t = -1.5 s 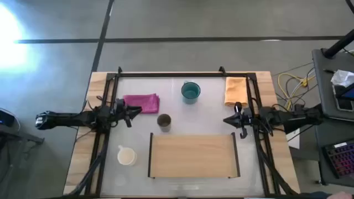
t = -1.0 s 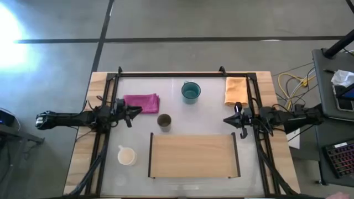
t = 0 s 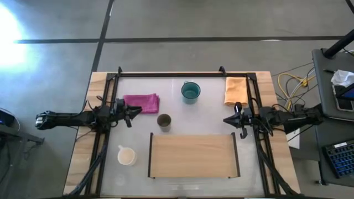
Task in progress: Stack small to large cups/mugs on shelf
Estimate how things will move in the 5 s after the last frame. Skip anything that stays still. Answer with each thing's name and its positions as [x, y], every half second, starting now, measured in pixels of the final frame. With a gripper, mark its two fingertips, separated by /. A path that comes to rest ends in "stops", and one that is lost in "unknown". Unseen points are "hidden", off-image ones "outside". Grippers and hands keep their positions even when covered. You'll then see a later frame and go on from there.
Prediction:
robot's left gripper: [142, 108]/[143, 110] [142, 108]/[143, 110] [142, 108]/[143, 110] [142, 108]/[143, 110] [141, 104]/[141, 106] [132, 92]/[132, 93] [137, 98]/[138, 99] [127, 121]/[128, 123] [129, 137]/[129, 137] [114, 156]/[115, 156] [116, 155]/[122, 157]
robot's right gripper: [223, 120]/[223, 120] [223, 120]/[223, 120] [223, 120]/[223, 120] [233, 112]/[233, 112] [237, 109]/[237, 109] [237, 109]/[237, 109] [237, 109]/[237, 109] [236, 103]/[236, 103] [236, 103]/[236, 103] stops

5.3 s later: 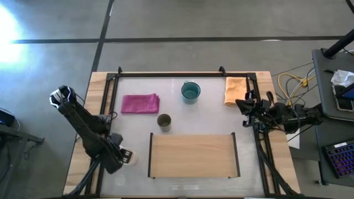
white mug: [127, 156] [127, 155] [131, 132] [143, 141] [155, 151] [165, 158] [164, 158] [165, 157] stops
robot's left gripper: [119, 155]/[124, 157] [122, 155]/[122, 155] [124, 128]/[124, 128] [151, 115]/[151, 115] [161, 136]/[161, 136] [163, 149]/[163, 149] [162, 150]/[162, 150] [165, 147]/[165, 148] [164, 147]/[164, 149] [174, 130]/[175, 132] [172, 96]/[174, 98]
robot's right gripper: [236, 100]/[236, 100] [236, 100]/[236, 100] [237, 92]/[237, 92] [230, 101]/[230, 101] [223, 116]/[223, 116] [223, 116]/[223, 116] [223, 117]/[223, 117] [223, 117]/[223, 117] [222, 116]/[222, 116] [231, 97]/[231, 97] [219, 90]/[219, 90]

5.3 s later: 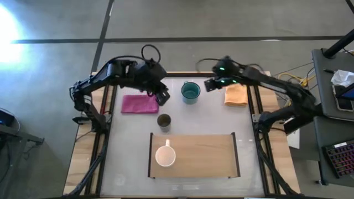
large teal mug: [191, 92] [190, 92] [190, 92] [191, 93] [197, 95] [202, 106] [200, 138] [191, 151] [196, 154] stops
robot's left gripper: [166, 86]/[167, 88] [150, 76]/[151, 78] [138, 78]/[139, 80] [134, 80]/[135, 81] [138, 76]/[139, 78] [141, 81]/[142, 83] [139, 79]/[140, 80] [139, 80]/[140, 82] [142, 82]/[143, 83] [142, 82]/[143, 84] [146, 88]/[146, 90]
robot's right gripper: [205, 86]/[205, 86] [193, 88]/[198, 87] [195, 90]/[200, 90] [195, 92]/[197, 92] [202, 96]/[202, 96] [209, 107]/[210, 107] [209, 138]/[209, 139] [200, 152]/[201, 152] [205, 156]/[206, 156] [203, 154]/[206, 154] [202, 148]/[208, 149]

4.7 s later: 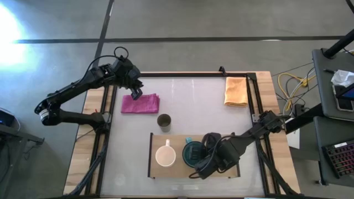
tall grey cup: [164, 123] [164, 123] [164, 123] [164, 122] [168, 120] [190, 113] [203, 113] [199, 113] stops
robot's left gripper: [142, 82]/[143, 84] [150, 95]/[150, 97] [161, 105]/[161, 110] [166, 109]/[166, 114] [170, 112]/[170, 113] [190, 105]/[190, 105] [204, 104]/[204, 104] [204, 102]/[204, 105] [201, 95]/[202, 99] [185, 93]/[186, 98] [172, 89]/[173, 93]
robot's right gripper: [202, 153]/[207, 154] [204, 142]/[211, 142] [217, 132]/[226, 133] [220, 130]/[230, 131] [220, 130]/[230, 131] [227, 122]/[237, 124] [231, 110]/[240, 113] [230, 107]/[240, 109] [226, 106]/[235, 108] [211, 105]/[219, 106] [203, 106]/[211, 105]

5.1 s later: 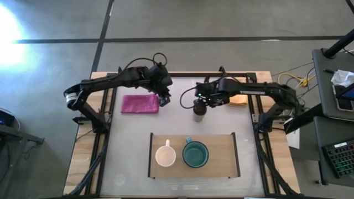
tall grey cup: [199, 113] [200, 112] [211, 111] [220, 122] [226, 143] [230, 151] [230, 153] [229, 154] stops
robot's left gripper: [170, 90]/[171, 94] [166, 91]/[168, 95] [166, 89]/[168, 93] [167, 88]/[169, 92] [167, 88]/[169, 92] [167, 88]/[169, 92] [168, 88]/[169, 92] [168, 88]/[169, 92] [167, 88]/[169, 92] [167, 88]/[169, 92] [174, 102]/[171, 105]
robot's right gripper: [202, 107]/[210, 105] [205, 110]/[209, 109] [216, 105]/[216, 105] [227, 118]/[227, 118] [229, 134]/[229, 134] [232, 143]/[232, 143] [231, 146]/[231, 146] [230, 148]/[231, 144] [228, 152]/[229, 148] [230, 139]/[231, 134] [230, 132]/[229, 128]

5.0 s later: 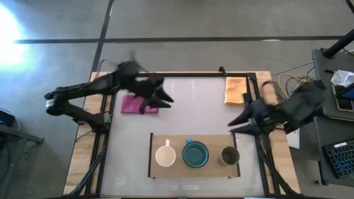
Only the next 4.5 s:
robot's left gripper: [174, 102]/[171, 105] [143, 109]/[141, 115] [129, 107]/[127, 113] [129, 103]/[127, 108] [133, 98]/[132, 100] [137, 100]/[137, 101] stops
robot's right gripper: [230, 132]/[229, 128] [239, 113]/[237, 110] [249, 109]/[248, 106] [245, 112]/[244, 109] [236, 115]/[235, 113] [227, 117]/[226, 115] stops

